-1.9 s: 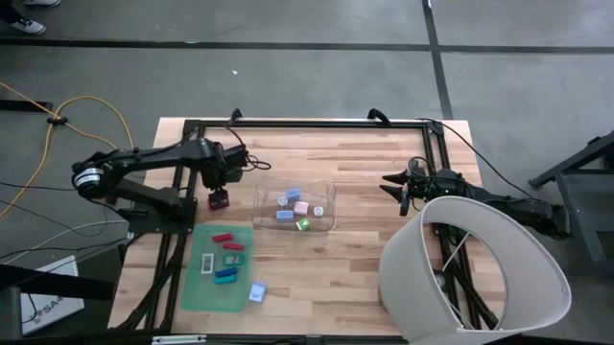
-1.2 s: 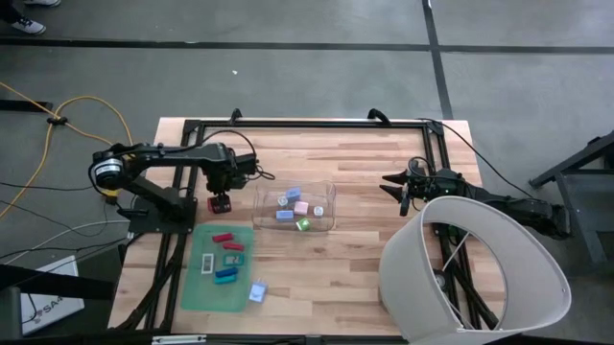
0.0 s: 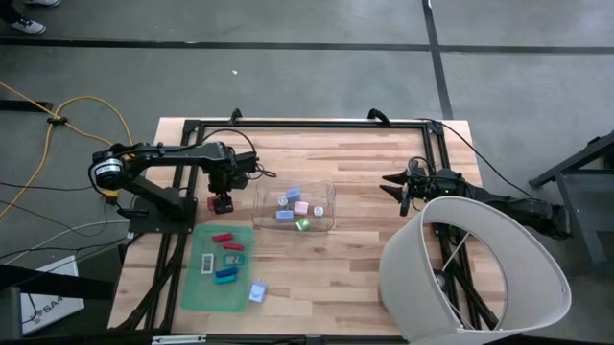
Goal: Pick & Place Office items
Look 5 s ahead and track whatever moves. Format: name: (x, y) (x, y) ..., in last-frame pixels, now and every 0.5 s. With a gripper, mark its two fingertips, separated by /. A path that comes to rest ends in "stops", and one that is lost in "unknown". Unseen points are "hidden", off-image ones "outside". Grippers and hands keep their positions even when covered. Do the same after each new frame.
red block: (216, 203) (216, 203) (216, 203) (216, 203) (215, 200) (215, 196) (219, 186) hidden (273, 164) hidden hidden
robot's left gripper: (220, 193)/(222, 206) (219, 190)/(222, 209) (217, 188)/(221, 208) (216, 191)/(219, 210) (215, 192)/(218, 204) (216, 191)/(219, 202) (222, 176)/(226, 187) (246, 149)/(250, 161) (276, 158)/(279, 171) (284, 187)/(286, 201) (273, 196)/(275, 209)

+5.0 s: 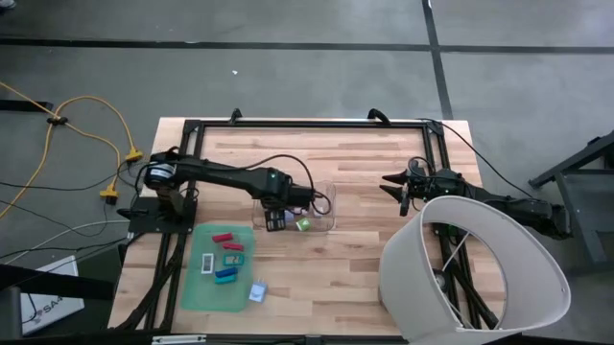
robot's left gripper: (273, 196)/(275, 209) (272, 195)/(274, 208) (270, 194)/(273, 209) (272, 186)/(274, 202) (264, 184)/(269, 201) (264, 200)/(269, 217) (272, 214)/(278, 231) (271, 227)/(277, 245) (274, 249)/(277, 268) (271, 275)/(271, 294) (265, 282)/(265, 301)

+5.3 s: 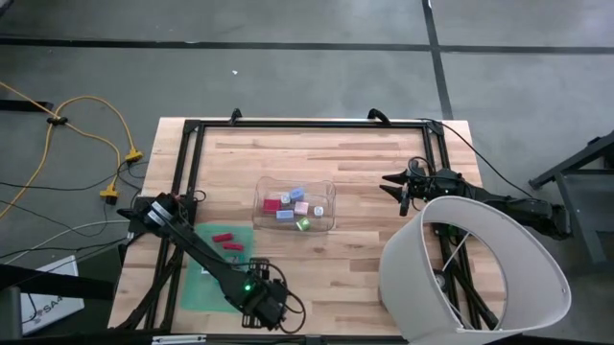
light blue sharpener: hidden hidden hidden hidden hidden hidden hidden hidden hidden (298, 222) (306, 202)
robot's left gripper: (263, 283)/(262, 301) (263, 283)/(262, 301) (264, 283)/(261, 302) (264, 281)/(261, 302) (261, 281)/(258, 301) (261, 281)/(257, 301) (261, 283)/(257, 301) (262, 281)/(259, 299) (286, 270)/(283, 287) (295, 224)/(294, 242) (306, 197)/(302, 212)

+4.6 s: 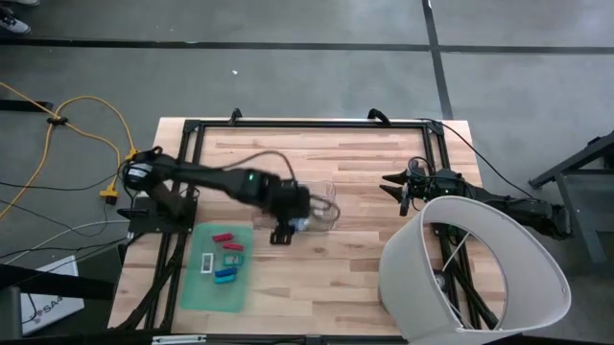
light blue sharpener: (298, 222) (307, 203) (312, 204) (315, 202) (319, 205) stops
robot's left gripper: (297, 215)/(296, 232) (308, 197)/(304, 212) (313, 197)/(309, 211) (314, 196)/(312, 212) (314, 196)/(312, 212) (314, 196)/(312, 212) (317, 187)/(314, 205) (307, 177)/(307, 196) (296, 174)/(296, 191) (276, 175)/(277, 192) (261, 179)/(261, 197)

